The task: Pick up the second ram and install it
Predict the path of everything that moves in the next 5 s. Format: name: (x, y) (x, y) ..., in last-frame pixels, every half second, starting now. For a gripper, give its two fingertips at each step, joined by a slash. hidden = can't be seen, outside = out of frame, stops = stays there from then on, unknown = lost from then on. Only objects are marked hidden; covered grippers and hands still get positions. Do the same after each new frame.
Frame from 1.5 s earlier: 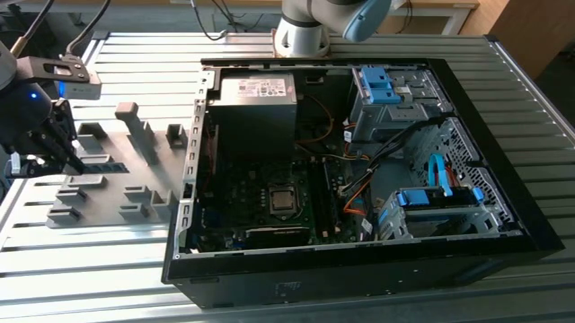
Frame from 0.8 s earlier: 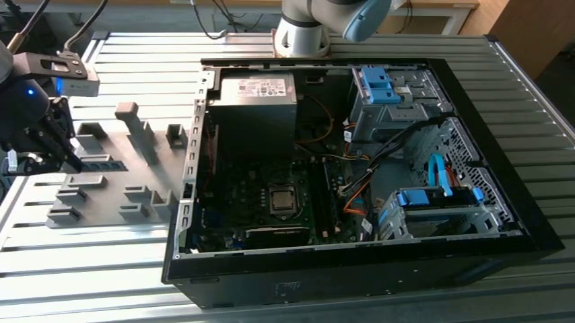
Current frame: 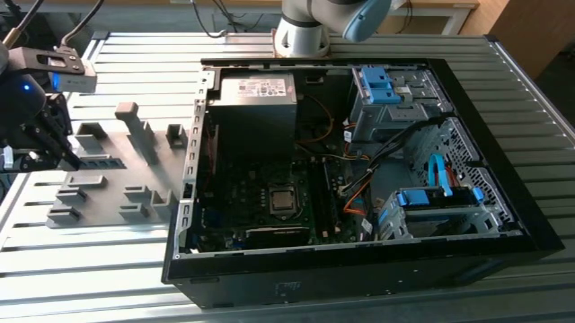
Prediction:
RAM stick: (79, 164) (78, 163) (76, 161) (75, 159) (73, 157) (72, 156) (70, 154) (68, 152) (66, 149) (64, 147) (62, 144)
gripper: (74, 166)/(73, 168) (73, 164)/(72, 167) (71, 163)/(70, 165) (69, 161)/(68, 163) (68, 159)/(67, 161) (66, 158)/(65, 160) (65, 156)/(64, 159) (63, 154)/(62, 156) (61, 152)/(59, 154) (58, 149)/(57, 152) (56, 147)/(55, 149)

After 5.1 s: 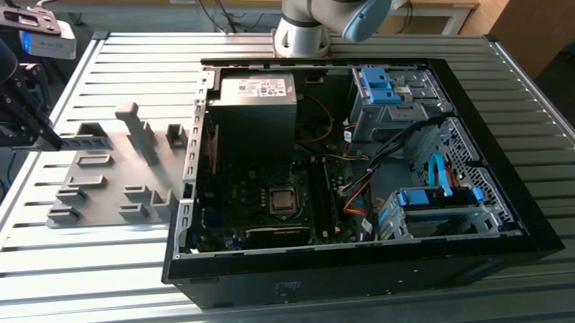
RAM stick: (62, 144) (60, 142) (59, 140) (57, 138) (55, 135) (53, 132) (51, 130) (47, 127) (44, 123) (40, 120) (36, 117)
gripper: (56, 147)/(55, 149) (54, 144)/(52, 147) (51, 142)/(50, 145) (49, 140)/(48, 142) (47, 138)/(46, 140) (45, 135)/(43, 138) (42, 132)/(41, 135) (40, 130)/(38, 132) (37, 127)/(35, 129) (34, 124)/(32, 126) (31, 120)/(29, 123)

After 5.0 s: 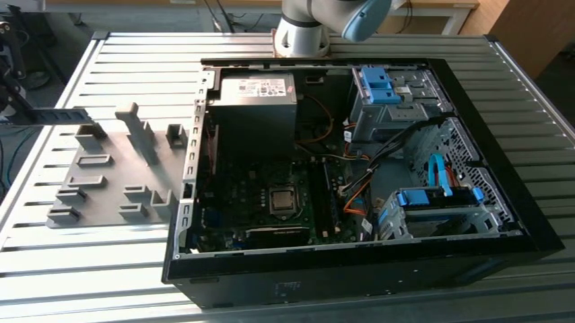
RAM stick: (36, 117) (32, 113) (29, 109) (26, 106) (25, 105) (26, 105) (29, 105) (32, 105) (35, 104) (39, 104) (43, 104)
gripper: (31, 120)/(29, 123) (27, 117)/(26, 119) (23, 113)/(22, 115) (20, 110)/(19, 112) (20, 109)/(18, 111) (20, 109)/(18, 111) (23, 109)/(21, 111) (26, 109)/(25, 111) (30, 109)/(29, 111) (34, 109)/(33, 111) (41, 108)/(40, 111)

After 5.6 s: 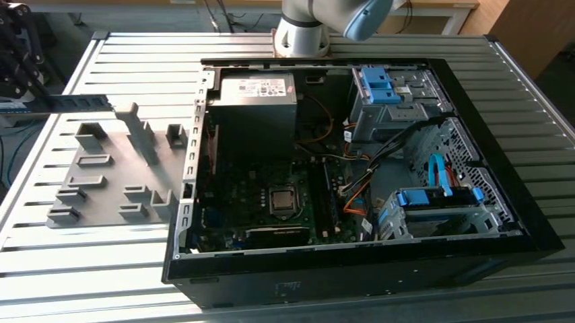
RAM stick: (51, 104) (57, 104) (62, 104) (67, 104) (72, 103) (76, 103) (82, 103) (88, 103) (93, 103) (98, 103) (102, 103)
gripper: (48, 108)/(47, 111) (53, 108)/(51, 111) (58, 108)/(57, 111) (63, 108)/(62, 111) (69, 108)/(68, 110) (75, 108)/(74, 110) (81, 108)/(80, 110) (86, 108)/(85, 110) (91, 107)/(90, 110) (97, 107)/(96, 110) (101, 107)/(100, 110)

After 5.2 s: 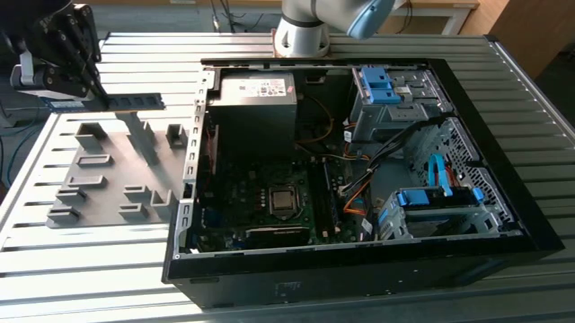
RAM stick: (103, 103) (110, 103) (115, 102) (119, 102) (125, 102) (131, 102) (138, 102) (144, 101) (149, 101) (155, 101) (160, 101)
gripper: (103, 107)/(102, 110) (107, 107)/(106, 110) (112, 107)/(111, 110) (116, 107)/(115, 109) (122, 107)/(121, 109) (128, 107)/(127, 109) (135, 107)/(134, 109) (142, 106)/(141, 109) (148, 106)/(147, 109) (153, 106)/(153, 109) (158, 106)/(157, 109)

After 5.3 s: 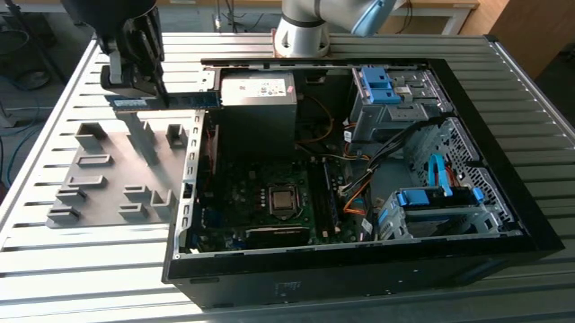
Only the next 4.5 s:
RAM stick: (164, 101) (168, 101) (172, 101) (177, 100) (181, 100) (186, 100) (191, 100) (196, 100) (201, 100) (204, 100)
gripper: (161, 106)/(160, 109) (165, 106)/(165, 108) (170, 106)/(169, 108) (175, 106)/(174, 108) (179, 106)/(179, 108) (184, 106)/(183, 108) (188, 105)/(188, 108) (193, 105)/(192, 108) (197, 105)/(197, 108) (202, 105)/(201, 108)

